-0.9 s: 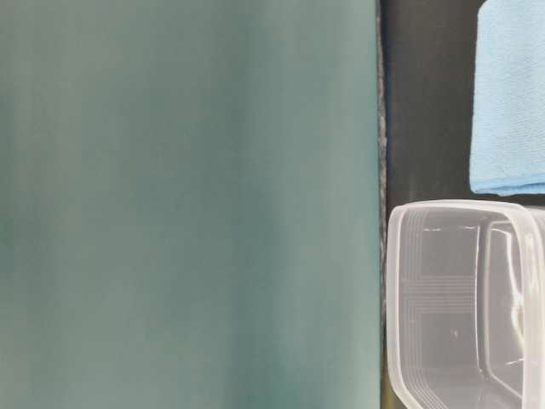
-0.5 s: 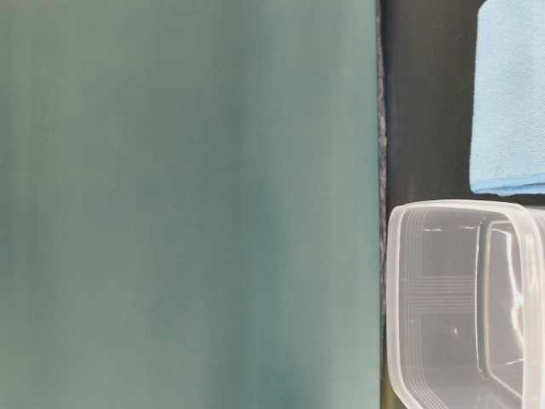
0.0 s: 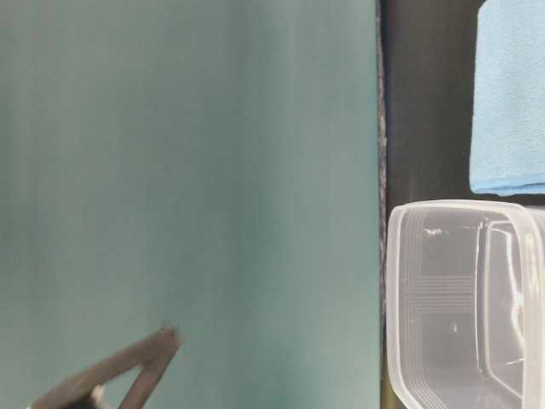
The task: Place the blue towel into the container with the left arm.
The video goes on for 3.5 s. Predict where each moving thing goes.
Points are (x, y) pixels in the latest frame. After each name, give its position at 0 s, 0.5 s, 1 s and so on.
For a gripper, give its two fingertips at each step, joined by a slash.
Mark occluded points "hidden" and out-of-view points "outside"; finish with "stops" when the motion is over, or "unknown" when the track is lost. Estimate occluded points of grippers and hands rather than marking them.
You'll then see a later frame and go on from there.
blue towel: (509, 97) (509, 97) (509, 97) (510, 98) (485, 125) (418, 192) (352, 259) (311, 300)
robot gripper: (177, 336)/(172, 329) (296, 169)/(291, 162) (440, 78)/(435, 71) (541, 56)/(539, 50) (510, 92)/(509, 86) (417, 178)/(416, 171) (325, 263)/(323, 256) (269, 315)/(266, 308)

